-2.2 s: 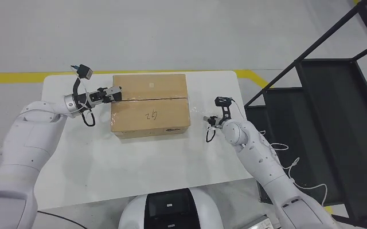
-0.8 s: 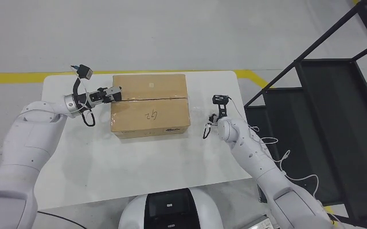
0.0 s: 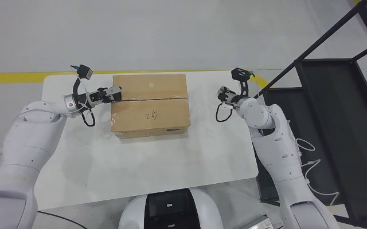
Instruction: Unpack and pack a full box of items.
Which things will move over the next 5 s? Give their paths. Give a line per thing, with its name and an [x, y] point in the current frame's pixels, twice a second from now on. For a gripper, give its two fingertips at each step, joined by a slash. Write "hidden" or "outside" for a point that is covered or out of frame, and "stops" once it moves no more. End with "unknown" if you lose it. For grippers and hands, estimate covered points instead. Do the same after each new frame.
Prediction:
clear tape strip: [213, 97] [217, 88] [216, 86] [180, 89] [163, 91] [151, 92] [161, 78] [146, 92] [137, 99] stops
robot's left gripper: [121, 93]/[119, 88] [121, 93]/[119, 88] [121, 93]/[119, 88] [121, 93]/[120, 88] [121, 96]/[121, 91] [123, 98]/[124, 93] [125, 99]/[125, 94] [126, 99]/[126, 94] [123, 98]/[123, 92] [122, 100]/[122, 95] [121, 100]/[120, 95]
robot's right gripper: [217, 91]/[217, 91] [216, 81]/[216, 82] [213, 81]/[213, 82] [178, 85]/[178, 85] [157, 97]/[157, 97] [149, 92]/[149, 93] [161, 75]/[161, 75] [142, 93]/[142, 93] [137, 101]/[137, 101] [137, 93]/[137, 93] [137, 98]/[137, 98]

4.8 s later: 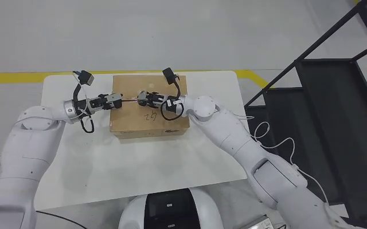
robot's left gripper: [121, 100]/[121, 95] [120, 101]/[119, 96] [121, 102]/[121, 97] [123, 101]/[123, 96] [127, 99]/[128, 93] [121, 97]/[121, 90] [117, 95]/[117, 88] [116, 94]/[113, 88] [112, 85]/[108, 78] [91, 82]/[89, 73] [90, 86]/[86, 76]
robot's right gripper: [137, 96]/[137, 97] [136, 98]/[137, 99] [129, 81]/[141, 90] [131, 81]/[142, 87] [134, 87]/[141, 87] [130, 96]/[142, 99] [130, 95]/[146, 96] [125, 82]/[141, 83] [123, 80]/[137, 78] [128, 86]/[144, 83] [121, 87]/[135, 70]

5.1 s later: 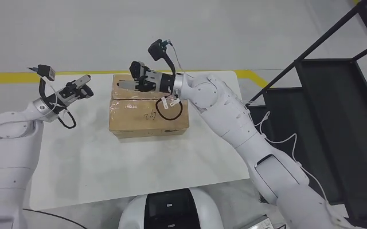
robot's left gripper: [92, 87]/[88, 77] [96, 84]/[92, 74] [125, 84]/[117, 77] [115, 79]/[116, 73] [108, 91]/[116, 85] [111, 89]/[117, 85] [116, 89]/[116, 89] [121, 78]/[121, 78] [121, 72]/[121, 72] [102, 82]/[114, 79] [106, 88]/[119, 84]
robot's right gripper: [119, 86]/[132, 68] [140, 77]/[149, 71] [168, 93]/[173, 94] [169, 92]/[172, 97] [167, 95]/[169, 100] [166, 96]/[168, 101] [164, 98]/[167, 102] [164, 98]/[168, 103] [163, 101]/[170, 106] stops

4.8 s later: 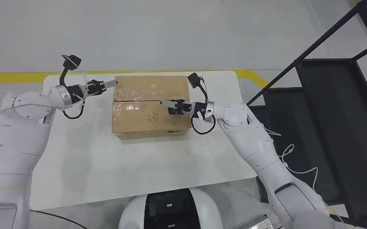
robot's left gripper: [101, 86]/[117, 83] [110, 86]/[119, 83] [123, 89]/[123, 89] [115, 82]/[118, 81] [102, 80]/[118, 78] [108, 92]/[124, 88] [113, 88]/[122, 87] [120, 89]/[120, 89] [134, 84]/[134, 84] [124, 80]/[125, 80] [106, 79]/[126, 80]

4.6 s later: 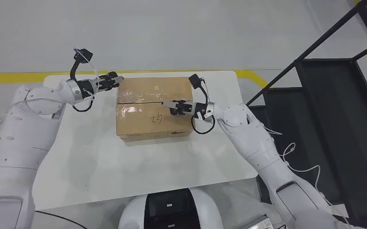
robot's left gripper: [119, 79]/[124, 79] [106, 77]/[125, 78] [113, 80]/[129, 83] [121, 85]/[132, 88] [129, 83]/[131, 85] [114, 84]/[127, 86] [112, 88]/[126, 87] [121, 94]/[125, 93] [128, 95]/[128, 95] [136, 89]/[136, 89] [126, 86]/[133, 86]

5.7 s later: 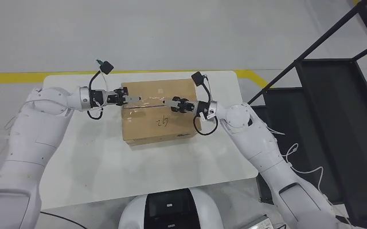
clear tape strip: [144, 103] [144, 103] [144, 103] [145, 103] [146, 103] [146, 107] [146, 110] stops
robot's left gripper: [131, 94]/[139, 99] [128, 95]/[140, 105] [133, 100]/[139, 105] [136, 102]/[136, 102] [144, 100]/[144, 100] [150, 103]/[150, 103] [134, 93]/[143, 100] [134, 101]/[145, 113] [133, 107]/[145, 119] [139, 114]/[145, 121] [143, 118]/[143, 118]

